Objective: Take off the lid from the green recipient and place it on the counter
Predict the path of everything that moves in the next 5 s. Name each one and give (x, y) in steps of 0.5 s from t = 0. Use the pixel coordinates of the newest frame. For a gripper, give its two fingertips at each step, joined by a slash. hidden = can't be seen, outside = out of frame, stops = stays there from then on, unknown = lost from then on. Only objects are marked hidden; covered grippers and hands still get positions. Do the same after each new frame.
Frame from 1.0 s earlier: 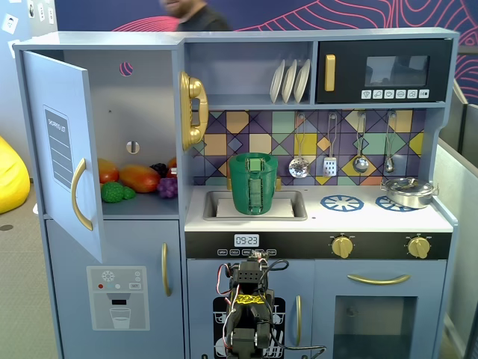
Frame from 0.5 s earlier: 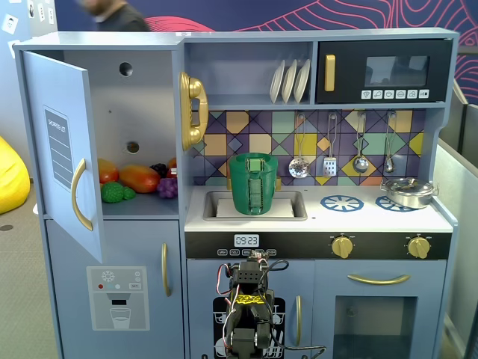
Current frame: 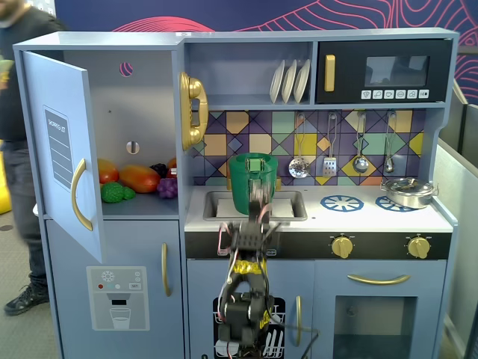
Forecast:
green round lid: (253, 162) (253, 162) (253, 162) (257, 160) (274, 148) (291, 137) (332, 159) (337, 200) stops
black robot gripper: (253, 223)/(264, 223) (249, 173)/(272, 173) (247, 164)/(267, 163) (252, 161)/(264, 161) (266, 152)/(278, 153) (280, 142)/(292, 144) (317, 162)/(329, 165) (323, 200)/(336, 201) (320, 203)/(343, 200) (271, 225)/(291, 224) (258, 243)/(275, 242)

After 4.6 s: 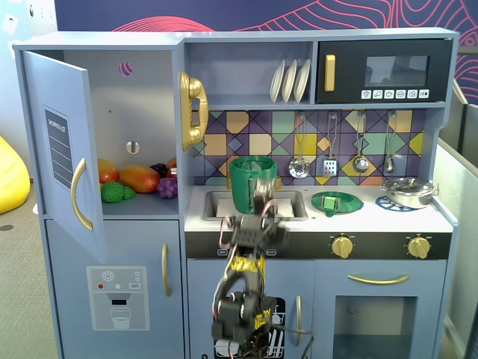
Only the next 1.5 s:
black robot gripper: (261, 230)/(281, 229) (258, 246)/(273, 246) (255, 263)/(265, 263) (252, 280)/(258, 280)

